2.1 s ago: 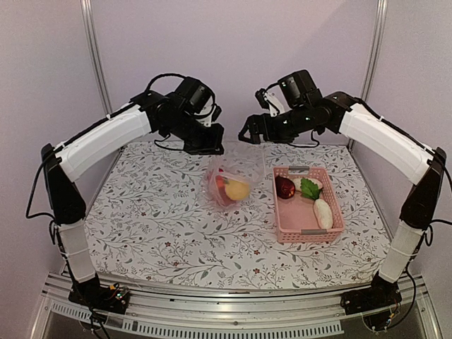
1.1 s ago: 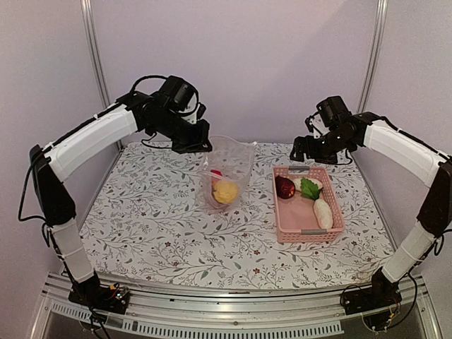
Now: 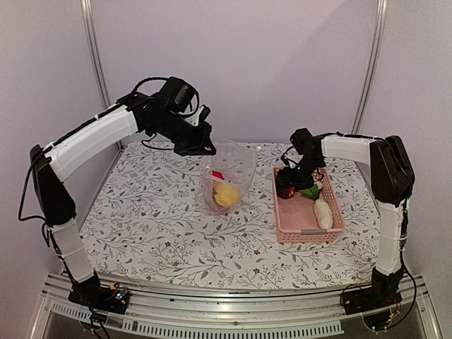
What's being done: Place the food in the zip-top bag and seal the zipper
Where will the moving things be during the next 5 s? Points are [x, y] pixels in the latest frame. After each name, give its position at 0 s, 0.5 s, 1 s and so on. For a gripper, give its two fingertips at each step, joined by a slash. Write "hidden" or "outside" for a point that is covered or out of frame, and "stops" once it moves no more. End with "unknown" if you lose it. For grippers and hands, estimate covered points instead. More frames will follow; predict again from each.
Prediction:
dark red fruit: [285, 187] [289, 179] [283, 162] [254, 156] [236, 189] [236, 189] [238, 188] [255, 185] [254, 189] stops
bright red fruit: [218, 182] [218, 182] [218, 183] [218, 183] [218, 183] [218, 183] [222, 187] [240, 208] [237, 210] stops
robot's right gripper: [278, 190]/[295, 189] [283, 189]/[297, 189] [276, 164]/[291, 163] [247, 158]/[262, 157] [237, 156]/[258, 156] [252, 172]/[266, 172] [246, 171]/[246, 171] [244, 159]/[244, 159] [245, 146]/[260, 150] [298, 173]/[313, 176] [314, 199]/[329, 198]

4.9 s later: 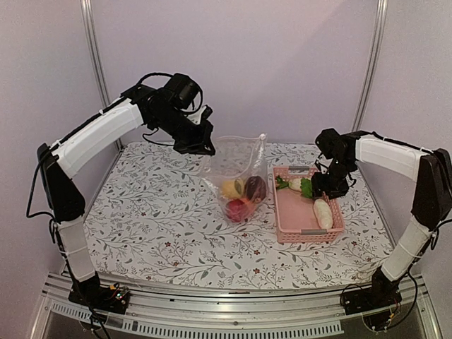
clear zip-top bag: [236, 175] [237, 176] [237, 176] [238, 176] [240, 177] [241, 177] [239, 178] [240, 179] [241, 181] [238, 184] [237, 185]
dark red fruit: [255, 189] [256, 189] [256, 189] [256, 189] [257, 190] [257, 191] [256, 193] [256, 193] [255, 195] [254, 202] [253, 205]
white radish with broad leaves: [319, 206] [319, 206] [315, 206] [298, 138] [253, 121] [243, 142] [238, 190] [241, 191] [246, 196] [245, 199] [246, 201]
bright red fruit: [237, 210] [237, 211] [237, 211] [237, 211] [236, 210] [235, 211] [231, 211] [231, 211] [230, 211] [225, 212] [223, 215]
robot's left gripper: [214, 153]/[214, 153] [214, 155]/[214, 155] [215, 154]/[215, 154] [216, 154]/[216, 154] [221, 151]/[221, 151] [223, 151]/[223, 151] [222, 152]/[222, 152] [226, 150]/[227, 150] [229, 150]/[230, 149] [209, 151]/[224, 147] [143, 101]/[172, 95]
robot's right gripper: [314, 198]/[329, 197] [314, 206]/[330, 203] [312, 208]/[323, 205] [292, 138]/[304, 138] [247, 119]/[258, 118] [231, 124]/[253, 120] [244, 123]/[267, 117] [229, 187]/[240, 174] [231, 188]/[234, 184] [228, 182]/[228, 182] [227, 184]/[227, 184]

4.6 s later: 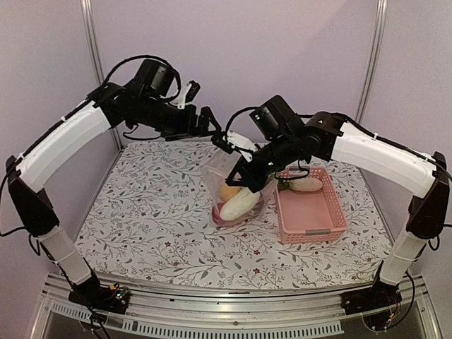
white radish with narrow leaves: [302, 184] [302, 184] [302, 184] [302, 184] [302, 184] [302, 184] [303, 186] [303, 188] [302, 198] [304, 201] [304, 202]
robot's left gripper: [193, 135]/[220, 131] [152, 103]/[178, 96] [208, 133]/[221, 132] [225, 154]/[229, 154] [230, 151]/[230, 151] [230, 153]/[230, 153] [229, 151]/[229, 151] [228, 151]/[228, 151] [228, 151]/[228, 151] [229, 153]/[229, 153] [228, 155]/[228, 155]
robot's right gripper: [228, 183]/[228, 183] [227, 184]/[227, 184] [230, 184]/[230, 184] [230, 183]/[231, 183] [246, 153]/[255, 144] [311, 150]/[321, 153] [298, 175]/[308, 178] [294, 177]/[304, 178] [286, 191]/[300, 192] [295, 187]/[317, 184] [294, 201]/[314, 196]

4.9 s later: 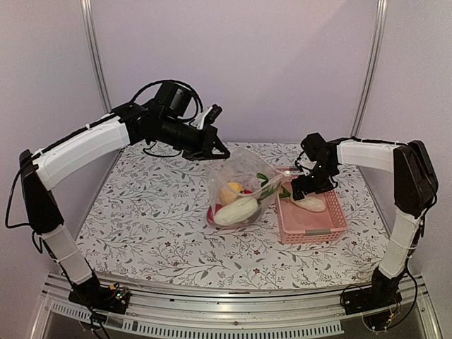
clear zip-top bag: [242, 187] [242, 187] [242, 187] [243, 188] [244, 188] [241, 185] [237, 183] [234, 181] [235, 186] [241, 194] [241, 194]
dark red fruit: [250, 211] [250, 211] [250, 211] [250, 211] [250, 212] [248, 210] [244, 209] [240, 208] [243, 203] [250, 196] [250, 196]
white radish with broad leaves: [244, 206] [244, 206] [244, 206] [244, 207] [245, 207] [242, 206] [238, 204] [234, 202] [238, 206] [246, 211] [246, 211]
white radish with narrow leaves: [304, 202] [301, 202] [300, 191] [300, 147] [269, 134] [239, 177] [235, 180] [230, 183] [231, 190] [236, 198] [236, 198]
yellow fruit: [231, 194] [231, 194] [231, 194] [231, 194] [232, 194] [228, 192] [225, 191] [221, 190] hidden hidden hidden
bright red fruit: [218, 215] [218, 215] [218, 215] [218, 215] [219, 215] [216, 213] [212, 210] [208, 208] [215, 215] [229, 224] [228, 223]
robot's left gripper: [228, 155]/[228, 155] [228, 155]/[228, 155] [228, 155]/[228, 155] [229, 155]/[229, 155] [230, 156]/[230, 156] [225, 148]/[225, 148] [225, 142]/[225, 142] [225, 145]/[225, 145] [215, 146]/[225, 158] [234, 171]/[245, 190] [242, 181]/[259, 198]
robot's right gripper: [296, 198]/[316, 192] [294, 205]/[308, 202] [295, 201]/[305, 200] [301, 146]/[310, 146] [261, 126]/[269, 124] [248, 148]/[266, 141] [263, 148]/[279, 140] [247, 159]/[261, 151] [249, 152]/[249, 152] [242, 159]/[242, 159] [244, 156]/[244, 156]

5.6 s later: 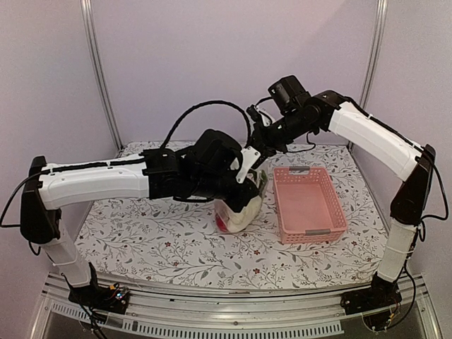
clear zip-top bag: [240, 193] [232, 184] [227, 187] [224, 189] [222, 188] [222, 187] [221, 187] [221, 188] [223, 196] [224, 199] [224, 202]
dark red fruit: [249, 196] [248, 198] [246, 203] [245, 207] [244, 206] [242, 207] [242, 207] [243, 209] [251, 217] stops
white radish with broad leaves: [245, 208] [238, 200] [232, 204] [227, 206] [225, 205] [224, 204] [224, 204] [224, 205] [229, 212] [229, 214] [231, 216]
white radish with narrow leaves: [234, 196] [224, 191] [217, 194] [211, 196] [210, 194] [208, 192] [208, 192] [209, 193] [213, 201] [213, 202] [214, 205]
yellow fruit: hidden hidden hidden [225, 193] [223, 191] [222, 190] [222, 190] [223, 191] [227, 198] [228, 201] [228, 204]
robot's left gripper: [254, 189]/[256, 191] [235, 170]/[235, 170] [217, 181]/[217, 181] [211, 175]/[211, 175] [208, 172]/[208, 172] [207, 167]/[207, 167] [206, 165]/[206, 165] [203, 159]/[206, 162] [217, 127]/[225, 137] [233, 147]/[237, 154] [240, 160]/[241, 164]
robot's right gripper: [244, 155]/[244, 155] [261, 142]/[272, 145] [269, 166]/[276, 163] [251, 172]/[254, 164] [241, 170]/[243, 166] [239, 169]/[239, 168] [239, 165]/[240, 163] [239, 164]/[239, 164] [241, 169]/[241, 169] stops

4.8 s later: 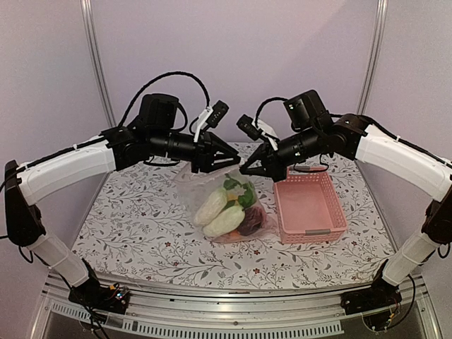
clear zip-top bag: [224, 201] [223, 204] [222, 205] [232, 198] [241, 191] [240, 186] [240, 183] [237, 182] [240, 184] [243, 189] [244, 194]
dark red fruit: [251, 220] [253, 220] [252, 220] [258, 215] [264, 210] [265, 207] [263, 206] [255, 207] [250, 211] [250, 216] [252, 219]
white radish with broad leaves: [230, 215] [232, 218] [233, 219] [242, 212] [251, 205] [252, 201] [251, 199] [243, 199] [240, 202] [242, 208] [245, 214]
white radish with narrow leaves: [213, 203] [215, 207] [215, 210] [225, 203] [236, 197] [237, 193] [237, 190] [231, 187] [230, 187] [232, 193] [233, 200]
bright red fruit: hidden hidden hidden hidden [229, 229] [229, 224] [227, 221] [218, 216] [212, 211] [212, 215] [214, 222]
robot's left gripper: [236, 154]/[239, 160] [241, 162]/[242, 164] [243, 163]/[243, 164] [227, 161]/[228, 162] [202, 173]/[203, 174] [189, 173]/[190, 174] [188, 170]/[189, 171] [186, 164]/[186, 165] [199, 152]/[199, 152] [203, 151]/[206, 157] [198, 165]/[203, 177]
robot's right gripper: [241, 171]/[241, 171] [242, 172]/[242, 172] [242, 171]/[242, 171] [254, 157]/[254, 157] [274, 149]/[274, 149] [278, 146]/[278, 146] [279, 146]/[279, 146] [280, 141]/[286, 140] [237, 143]/[248, 126] [237, 152]/[237, 152] [239, 161]/[239, 161]

